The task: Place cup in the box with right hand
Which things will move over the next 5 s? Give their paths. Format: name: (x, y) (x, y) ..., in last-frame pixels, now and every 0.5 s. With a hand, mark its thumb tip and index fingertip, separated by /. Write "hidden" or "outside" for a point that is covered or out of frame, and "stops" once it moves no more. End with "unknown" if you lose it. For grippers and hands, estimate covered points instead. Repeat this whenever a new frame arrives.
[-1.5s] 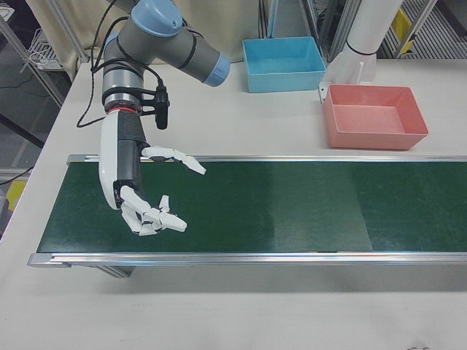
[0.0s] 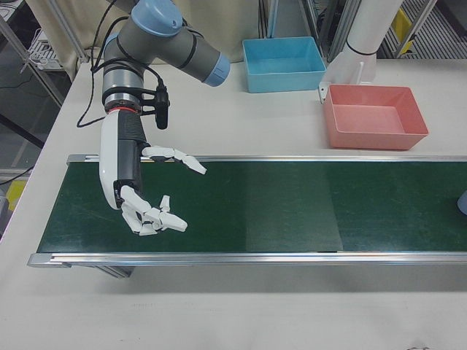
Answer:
blue plastic cup: (466, 201) (465, 199) (461, 197) (455, 196) (448, 195) (442, 194) (433, 194) (423, 194) (414, 194) (404, 193) (395, 193)
five-fingered robot hand: (205, 172)/(186, 227) (205, 173)/(187, 228) (215, 171)/(198, 230) (232, 168)/(217, 233) (249, 164)/(237, 236) (271, 162)/(266, 236) (289, 162)/(293, 233) (301, 163)/(312, 232) (318, 161)/(328, 229) (336, 158)/(343, 227) (351, 156)/(356, 224)

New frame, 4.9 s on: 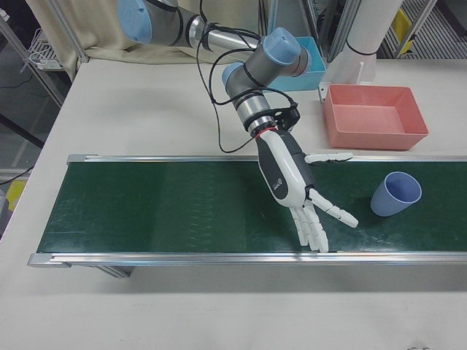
blue plastic cup: (396, 193) (385, 193) (374, 193) (365, 193) (355, 193) (345, 193) (337, 192) (334, 189) (337, 181) (341, 173) (357, 151)
five-fingered robot hand: (352, 155)/(356, 225) (347, 157)/(352, 224) (345, 159)/(350, 223) (346, 161)/(352, 222) (346, 160)/(351, 222) (346, 160)/(351, 222) (346, 161)/(351, 222) (345, 160)/(353, 217) (344, 156)/(360, 205) (343, 152)/(367, 192) (356, 133)/(384, 166)

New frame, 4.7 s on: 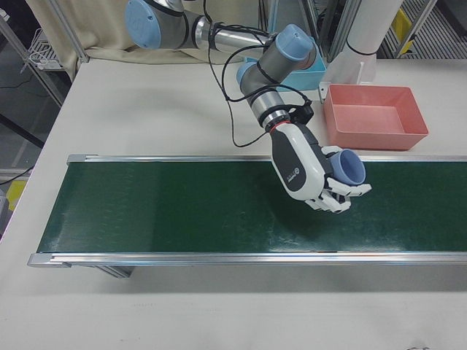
blue plastic cup: (343, 170) (366, 138) (390, 105) (383, 100) (371, 98) (363, 105) (355, 114) (350, 120) hidden hidden (349, 122)
five-fingered robot hand: (343, 150)/(370, 187) (364, 121)/(394, 151) (386, 92)/(418, 114) (381, 86)/(407, 106) (373, 84)/(392, 102) (374, 81)/(395, 105) (378, 78)/(403, 110) (382, 73)/(411, 113) (385, 63)/(420, 112) (342, 94)/(356, 158) (304, 122)/(299, 200)

